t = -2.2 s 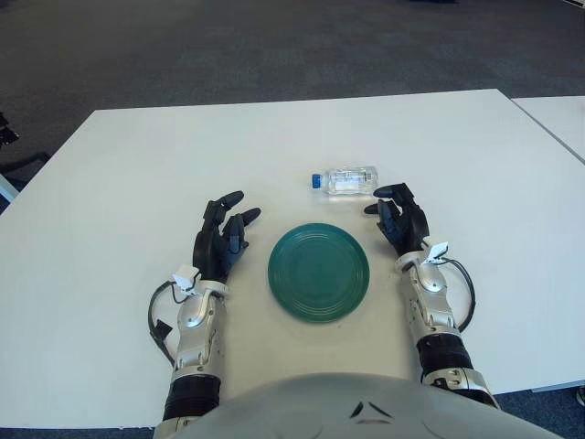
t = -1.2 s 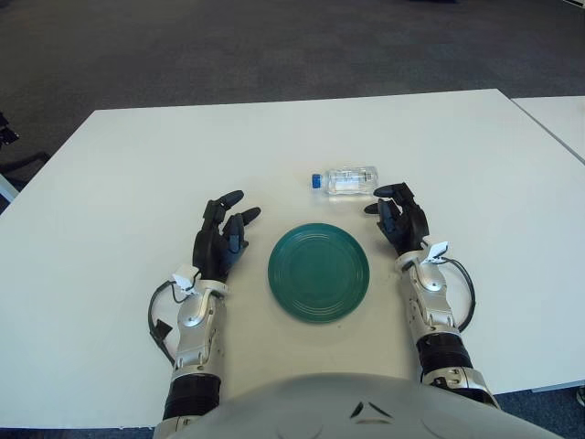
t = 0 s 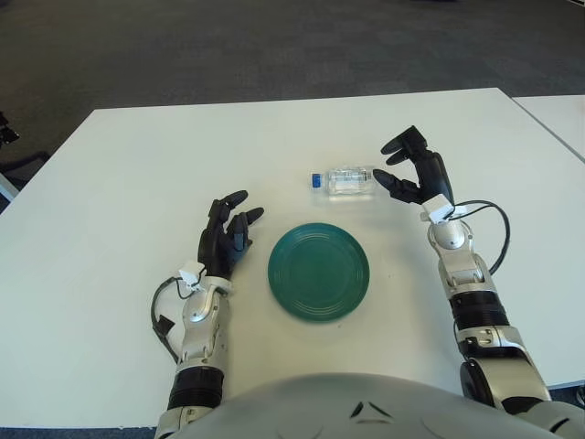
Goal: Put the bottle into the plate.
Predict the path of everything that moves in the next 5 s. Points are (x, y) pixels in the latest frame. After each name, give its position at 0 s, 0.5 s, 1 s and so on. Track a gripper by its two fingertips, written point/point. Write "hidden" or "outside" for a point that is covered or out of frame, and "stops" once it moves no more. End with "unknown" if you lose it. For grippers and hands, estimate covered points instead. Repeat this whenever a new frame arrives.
left gripper: (242, 214)/(247, 193) (245, 212)/(249, 191) (249, 210)/(253, 189) (249, 210)/(254, 189) (249, 210)/(254, 188) (249, 208)/(255, 186) (250, 208)/(255, 185) (252, 209)/(257, 186) stops
right gripper: (374, 171)/(381, 152) (363, 177)/(365, 140) (351, 182)/(344, 133) (349, 182)/(340, 133) (348, 183)/(336, 134) (341, 193)/(329, 145) (335, 204)/(322, 157) (333, 204)/(321, 157) (330, 203)/(321, 155) (329, 203)/(323, 160) (327, 205)/(325, 167)

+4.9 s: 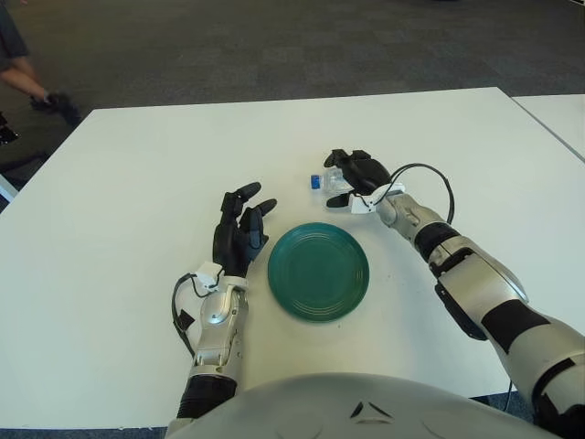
clear plastic bottle with blue cap: (346, 180) (348, 184) (349, 185) (350, 186) (350, 186) (350, 184) (348, 179) (349, 171) (349, 166) (351, 186) (350, 210)
left gripper: (255, 209)/(261, 185) (255, 207)/(259, 184) (253, 206)/(258, 182) (253, 205)/(257, 181) (252, 204)/(256, 180) (252, 203)/(256, 179) (251, 203)/(255, 179) (251, 204)/(255, 180) (251, 204)/(254, 180) (246, 204)/(250, 180) (244, 204)/(247, 181)
right gripper: (327, 204)/(324, 165) (328, 207)/(327, 174) (330, 207)/(328, 175) (332, 208)/(328, 176) (333, 208)/(329, 177) (332, 206)/(329, 174) (331, 202)/(326, 169) (333, 195)/(327, 162) (334, 193)/(328, 159) (339, 215)/(329, 181) (340, 238)/(327, 206)

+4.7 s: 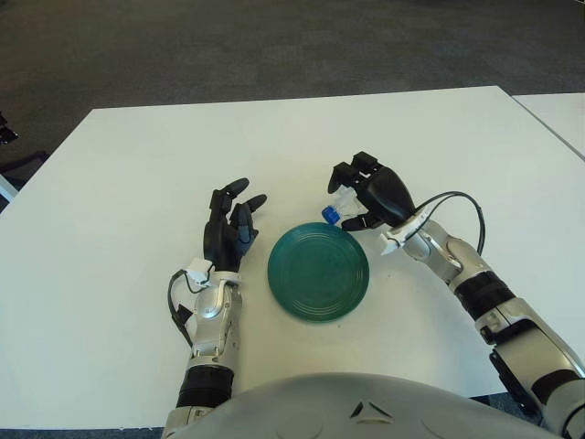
clear plastic bottle with blue cap: (353, 197) (347, 219) (343, 228) (339, 236) (329, 245) (322, 259) (321, 259) (321, 259) (326, 260) (324, 265) (319, 267)
left gripper: (244, 204)/(248, 181) (244, 204)/(247, 181) (244, 208)/(247, 185) (245, 212)/(247, 190) (246, 214)/(248, 192) stops
right gripper: (342, 226)/(330, 192) (339, 246)/(325, 215) (339, 256)/(321, 225) (338, 266)/(317, 236) (342, 279)/(317, 252) (346, 285)/(314, 267) (342, 287)/(311, 268) (340, 289)/(310, 269) (342, 293)/(312, 270) (338, 298)/(300, 252) (339, 293)/(293, 232)

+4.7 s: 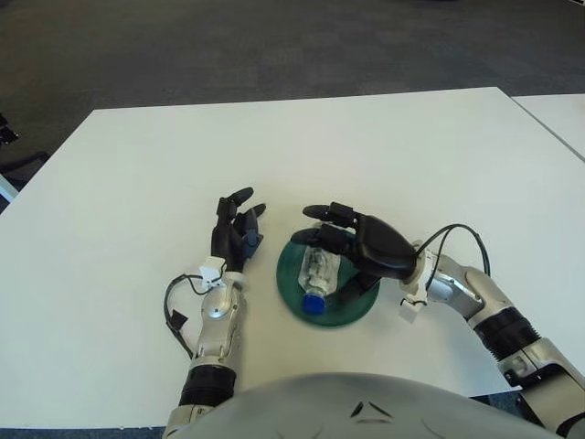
left gripper: (250, 211)/(252, 190) (250, 211)/(251, 190) (249, 210)/(250, 189) (248, 209)/(250, 188) (248, 207)/(250, 186) (248, 205)/(250, 183) (248, 205)/(250, 183) (242, 206)/(245, 183) (236, 207)/(242, 184) (231, 208)/(238, 184) (228, 209)/(236, 186)
right gripper: (335, 299)/(292, 239) (341, 289)/(295, 228) (348, 280)/(298, 218) (355, 270)/(301, 208) (349, 229)/(314, 182) (343, 188)/(328, 156) (355, 173)/(337, 158) (366, 173)/(353, 166) (367, 184)/(360, 178) (368, 193)/(363, 187) (366, 197)/(362, 192)

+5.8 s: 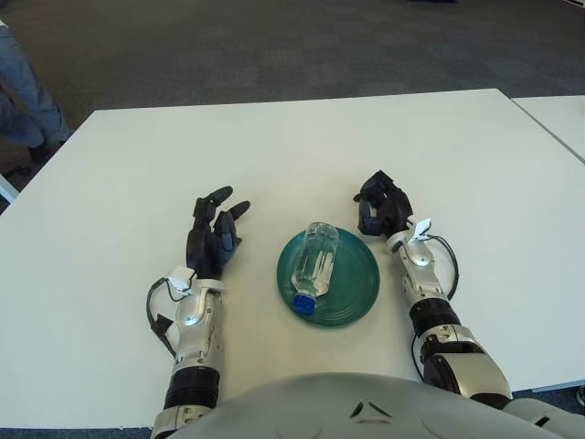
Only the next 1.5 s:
right gripper: (363, 202)/(360, 194) (365, 206)/(361, 197) (365, 213)/(361, 202) (363, 221)/(360, 209)

